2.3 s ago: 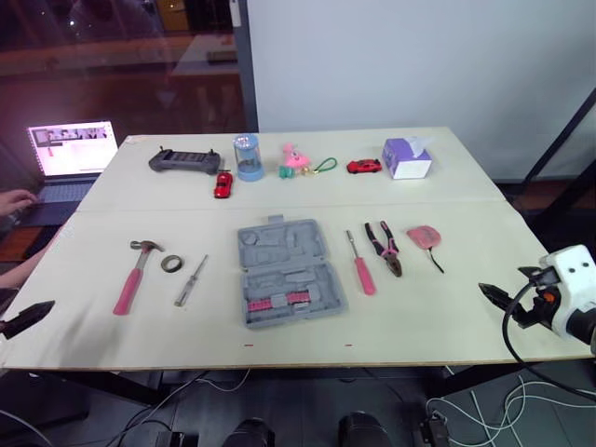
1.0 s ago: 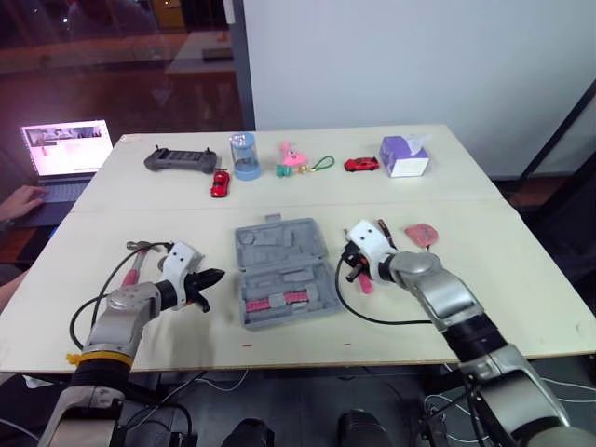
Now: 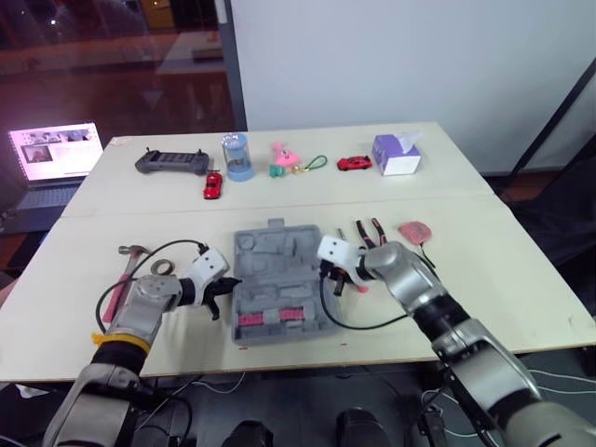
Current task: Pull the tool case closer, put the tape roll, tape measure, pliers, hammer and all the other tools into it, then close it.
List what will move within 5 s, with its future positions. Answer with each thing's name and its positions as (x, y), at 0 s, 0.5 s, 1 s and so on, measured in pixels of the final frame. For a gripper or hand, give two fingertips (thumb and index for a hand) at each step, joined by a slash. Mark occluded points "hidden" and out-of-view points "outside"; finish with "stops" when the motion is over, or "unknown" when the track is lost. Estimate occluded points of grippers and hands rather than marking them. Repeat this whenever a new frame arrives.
grey tool case: (282, 283) (282, 316) (281, 332) stops
left gripper: (242, 280)/(237, 278) (240, 308)/(235, 305) (238, 321)/(234, 319) (220, 319)/(216, 315) (147, 324)/(129, 316) (57, 330)/(22, 317) (120, 294)/(93, 276) (175, 274)/(155, 250) (180, 282)/(162, 259) (179, 276)/(168, 260) (174, 270)/(170, 264)
right gripper: (319, 271)/(324, 265) (323, 299)/(328, 294) (325, 313)/(328, 308) (344, 311)/(348, 303) (396, 312)/(410, 296) (453, 312)/(481, 286) (382, 298)/(404, 265) (312, 289)/(328, 250) (316, 283)/(334, 246) (326, 278)/(347, 242) (328, 278)/(349, 243)

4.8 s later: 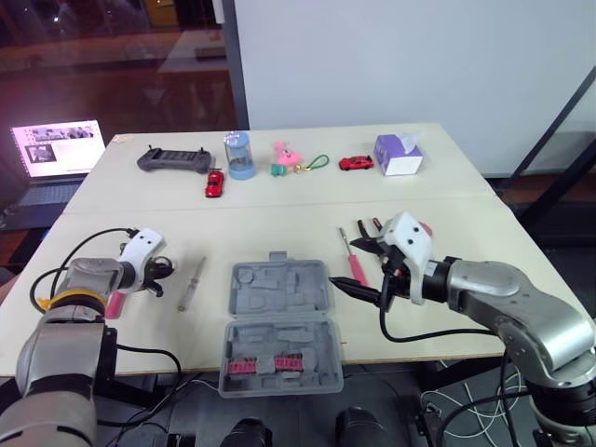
black tape roll: (161, 265) (168, 246) (205, 249) (240, 268) (243, 274) stops
left gripper: (174, 270)/(170, 264) (181, 253)/(177, 247) (215, 258)/(211, 252) (247, 279)/(243, 272) (250, 284)/(248, 277) (250, 282)/(247, 272) (249, 276)/(246, 261) (249, 273)/(244, 262) (252, 276)/(248, 269) (253, 278)/(249, 272) (237, 253)/(233, 245)
right gripper: (328, 277)/(348, 242) (326, 282)/(346, 246) (313, 285)/(334, 248) (304, 284)/(325, 248) (308, 283)/(330, 248) (309, 282)/(332, 248) (309, 282)/(332, 248) (309, 282)/(332, 248) (310, 281)/(332, 248) (311, 280)/(334, 246) (315, 279)/(337, 245)
human hand: outside outside outside outside outside outside (53, 199)/(68, 189) (37, 189)/(50, 187) outside outside outside

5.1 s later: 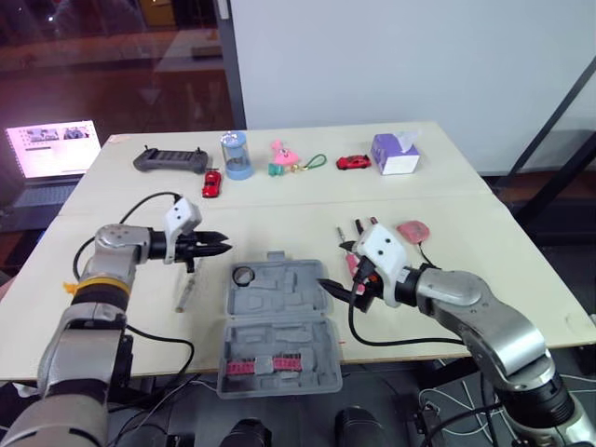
pink tape measure: (413, 232) (418, 234) (421, 235) (421, 235) (421, 235) (423, 240) (427, 254) (431, 267) (429, 286) (426, 305) (423, 324)
left gripper: (233, 247)/(229, 238) (148, 288)/(135, 270) (77, 322)/(53, 300) (105, 324)/(78, 300) (221, 305)/(198, 275) (263, 307)/(239, 270) (265, 307)/(241, 271) (267, 307)/(243, 272) (269, 309)/(247, 272) (270, 310)/(251, 272) (272, 312)/(256, 272)
right gripper: (317, 278)/(338, 245) (392, 281)/(422, 255) (441, 288)/(475, 266) (434, 284)/(467, 264) (415, 261)/(457, 252) (412, 258)/(467, 258) (415, 273)/(464, 271) (418, 288)/(461, 285) (420, 307)/(460, 304) (422, 327)/(460, 324) (424, 347)/(460, 344)

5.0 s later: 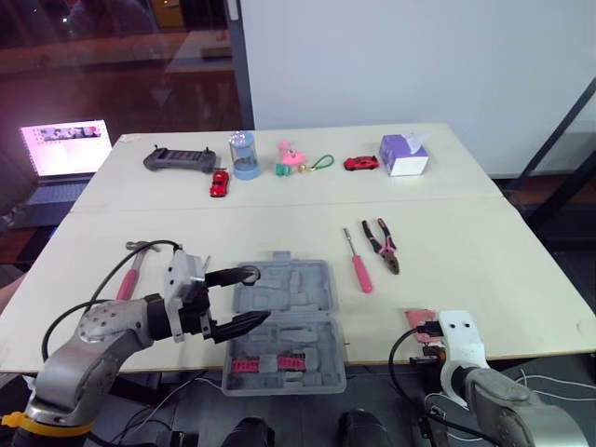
pink tape measure: (423, 324) (425, 324) (427, 325) (428, 325) (416, 327) (404, 331) (405, 331) (406, 331) (404, 331) (401, 331) (394, 299)
left gripper: (272, 312)/(256, 272) (273, 314)/(257, 274) (273, 315)/(257, 276) (274, 317)/(258, 278) (269, 319)/(253, 280) (267, 320)/(248, 280) (264, 318)/(246, 279) (262, 314)/(245, 276) stops
right gripper: (424, 347)/(460, 344) (429, 347)/(450, 330) (435, 347)/(440, 316) (441, 347)/(429, 303) (428, 339)/(420, 309) (426, 337)/(418, 308) (426, 337)/(431, 302) (404, 331)/(436, 310) (395, 331)/(427, 317) (386, 330)/(418, 323) (383, 306)/(409, 297)

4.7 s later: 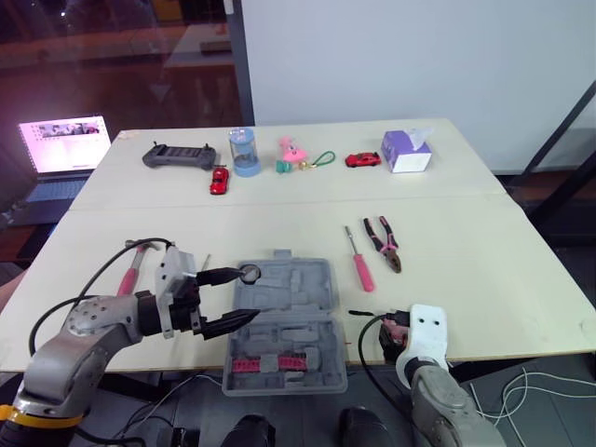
pink tape measure: (399, 331) (390, 277) (319, 264) (309, 272) (304, 273) (304, 270) (304, 269) (304, 269) (305, 274) stops
left gripper: (261, 310)/(246, 272) (258, 309)/(243, 272) (230, 315)/(214, 280) (225, 312)/(207, 278) (223, 312)/(204, 277) (223, 313)/(204, 279) (222, 311)/(203, 277) (222, 307)/(203, 274) (221, 306)/(202, 275) (206, 298)/(185, 268) (124, 315)/(94, 295)
right gripper: (383, 330)/(414, 326) (383, 290)/(406, 278) (314, 279)/(319, 250) (307, 285)/(309, 260) (304, 284)/(306, 259) (304, 278)/(307, 252) (304, 271)/(307, 249) (304, 271)/(309, 254) (306, 276)/(312, 261) (303, 250)/(312, 234) (384, 290)/(404, 269)

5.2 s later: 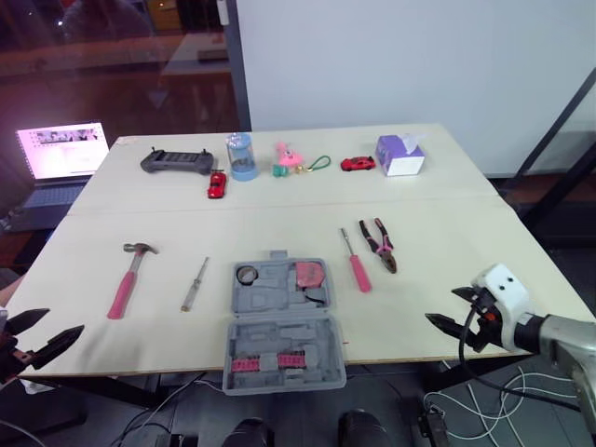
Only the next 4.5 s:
pink and black pliers: (380, 245) (380, 245) (380, 245) (378, 245) (374, 244) (375, 243) (365, 242) (291, 253) (264, 291) (262, 294)
left gripper: (85, 325)/(50, 309) (126, 316)/(97, 295) (167, 308)/(143, 281) (205, 307)/(185, 275) (238, 318)/(220, 280) (237, 314)/(218, 276) (231, 304)/(213, 268) (194, 319)/(180, 283) (183, 332)/(173, 293) (186, 332)/(175, 292)
right gripper: (425, 314)/(451, 291) (406, 297)/(435, 277) (387, 280)/(420, 263) (373, 265)/(412, 255) (364, 253)/(416, 254) (369, 253)/(397, 251) (365, 254)/(380, 249) (306, 262)/(313, 252) (279, 291)/(282, 282) (275, 293)/(278, 283)

